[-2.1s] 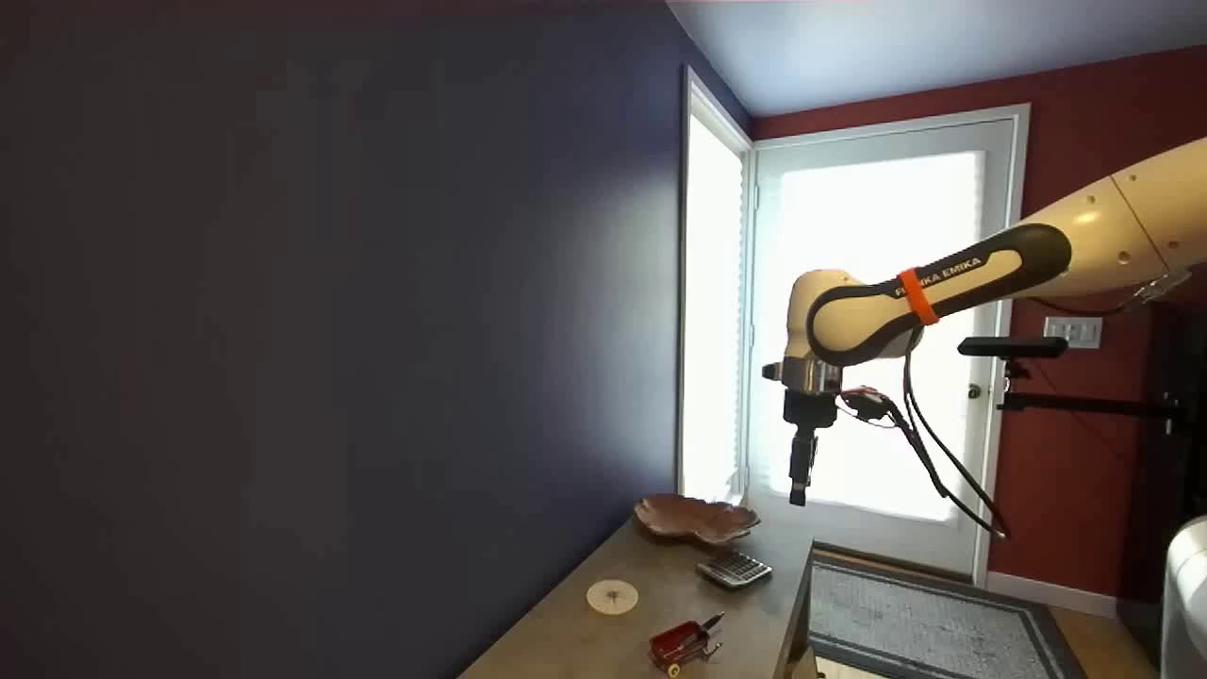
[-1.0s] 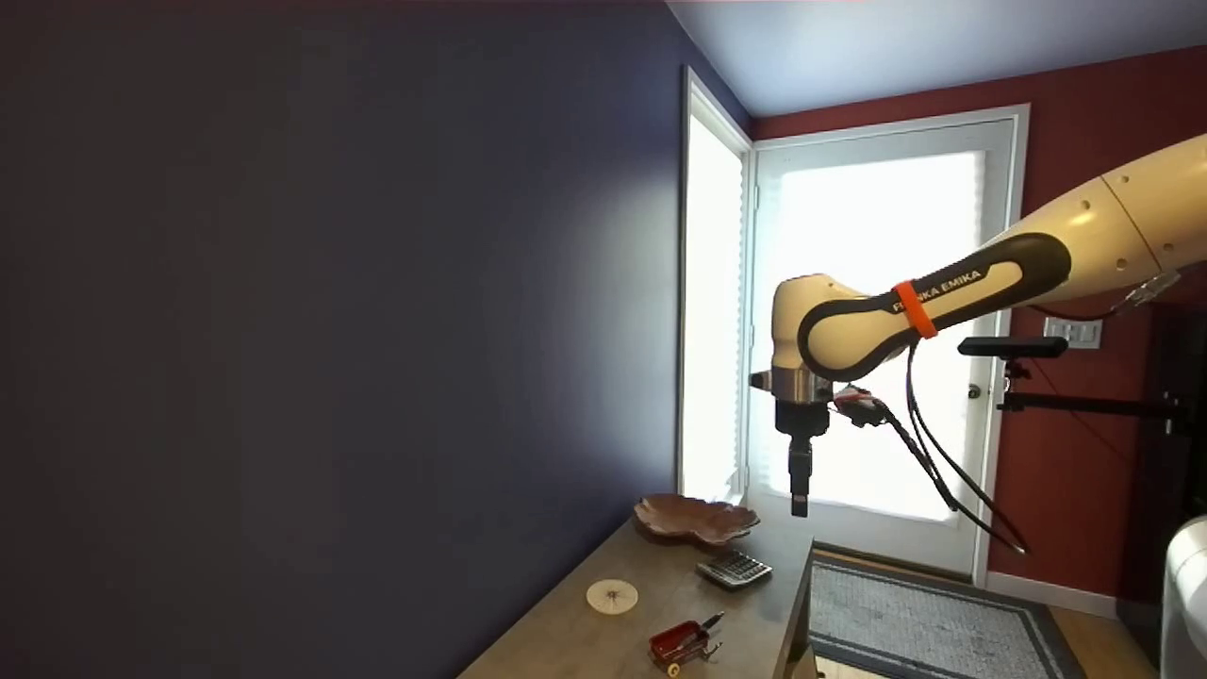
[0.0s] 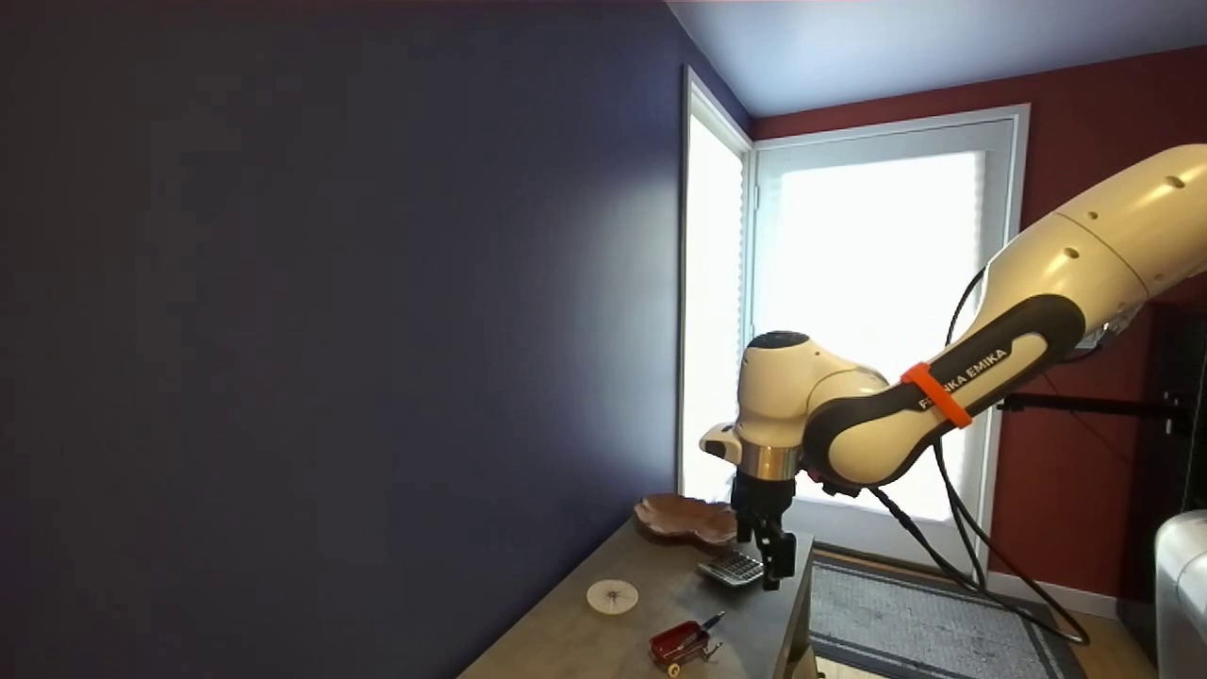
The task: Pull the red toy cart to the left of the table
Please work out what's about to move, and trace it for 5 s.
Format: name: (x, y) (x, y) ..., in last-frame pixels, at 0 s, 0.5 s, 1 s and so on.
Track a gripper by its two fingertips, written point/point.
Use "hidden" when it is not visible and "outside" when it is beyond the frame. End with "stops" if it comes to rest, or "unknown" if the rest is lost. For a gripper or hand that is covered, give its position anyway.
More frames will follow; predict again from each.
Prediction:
gripper: (743, 541)/(767, 584) (738, 568)/(769, 616) (729, 581)/(758, 637) (728, 580)/(757, 636) (717, 591)/(748, 646) (708, 611)/(738, 666) (708, 626)/(726, 660) (712, 639)/(714, 643) (713, 641)/(714, 643) (710, 651)/(711, 653) (716, 667)/(717, 669)

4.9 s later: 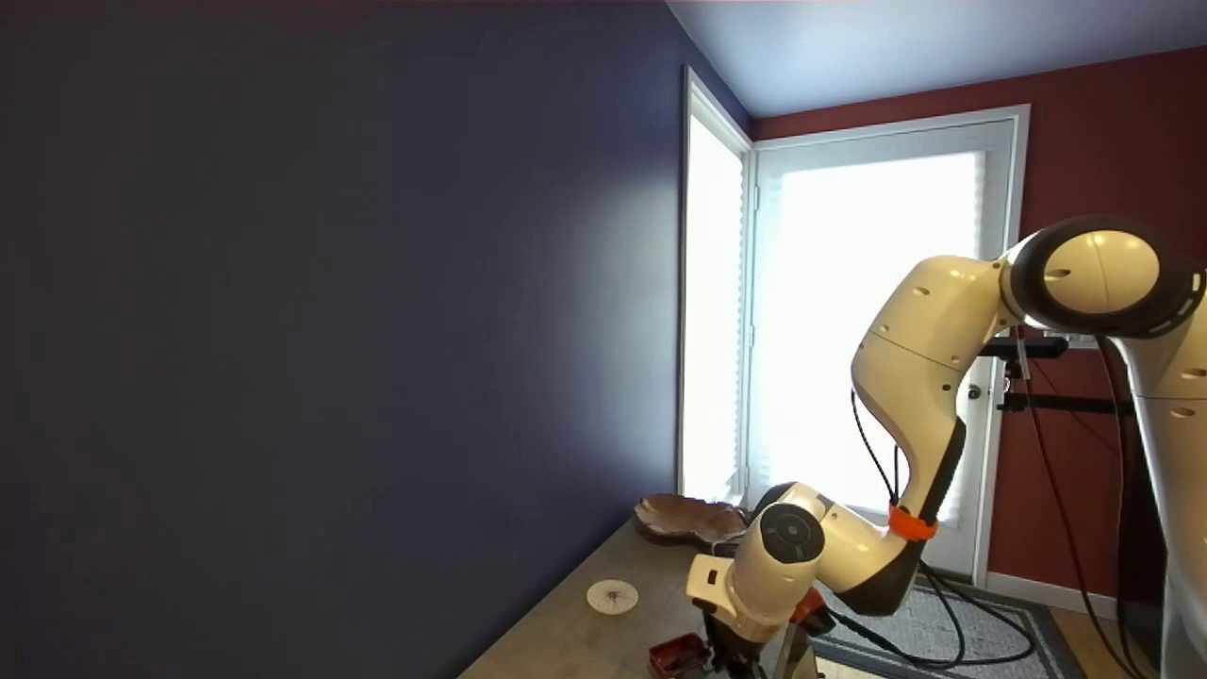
gripper: (715, 664)/(716, 666) (718, 674)/(719, 676) outside outside outside outside outside outside outside outside (683, 670)/(683, 672)

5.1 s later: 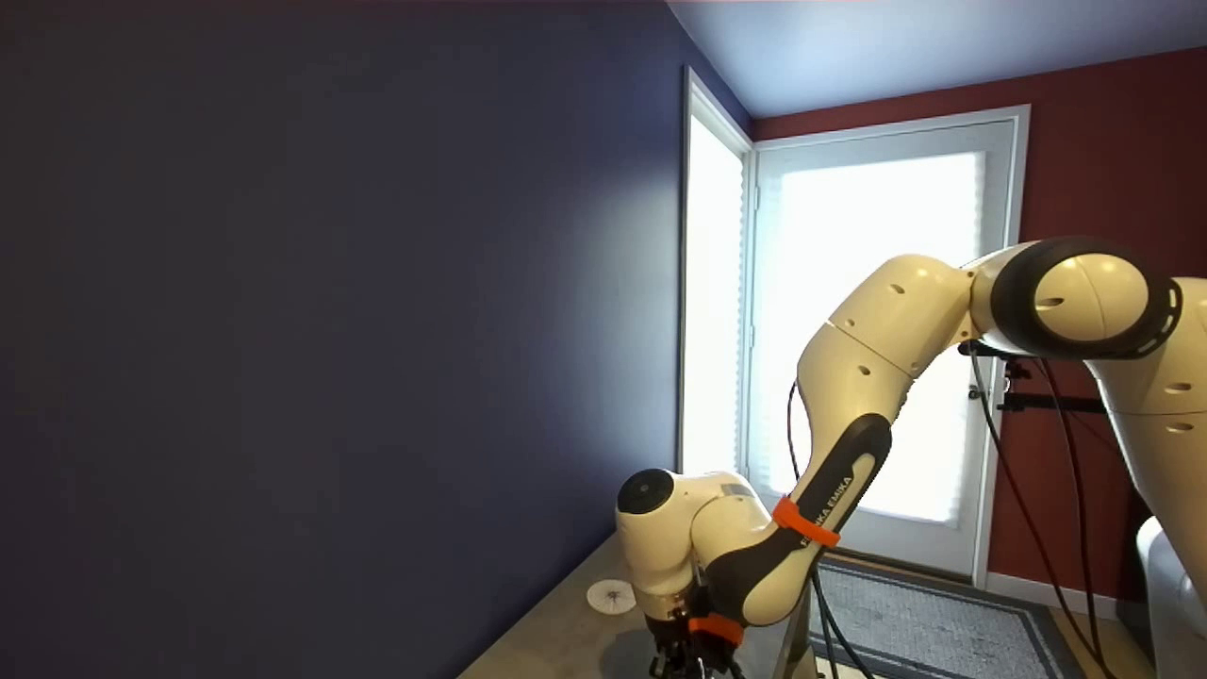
red toy cart: (683, 653) (678, 643) (670, 647) (657, 655) (649, 658) (642, 661) (619, 667) (595, 675) (586, 677) hidden hidden
gripper: (683, 669)/(682, 671) (673, 666)/(672, 668) (672, 677)/outside outside outside outside outside outside outside outside outside

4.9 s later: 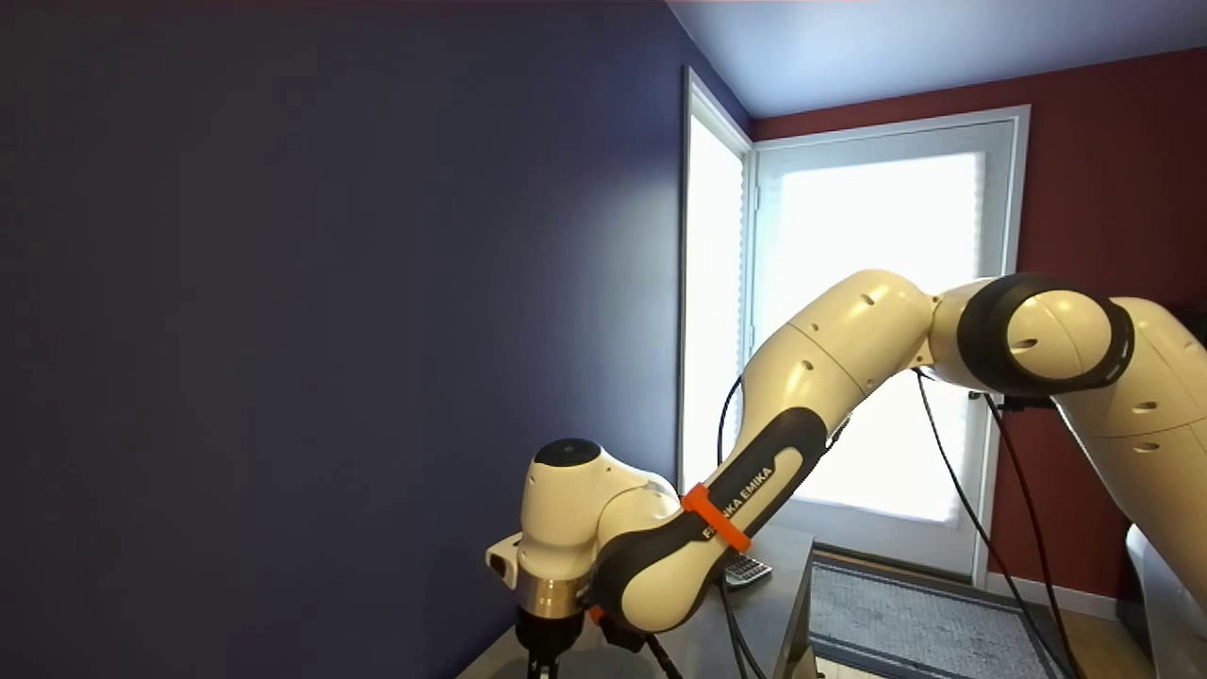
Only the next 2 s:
gripper: outside outside outside outside (630, 672)/outside

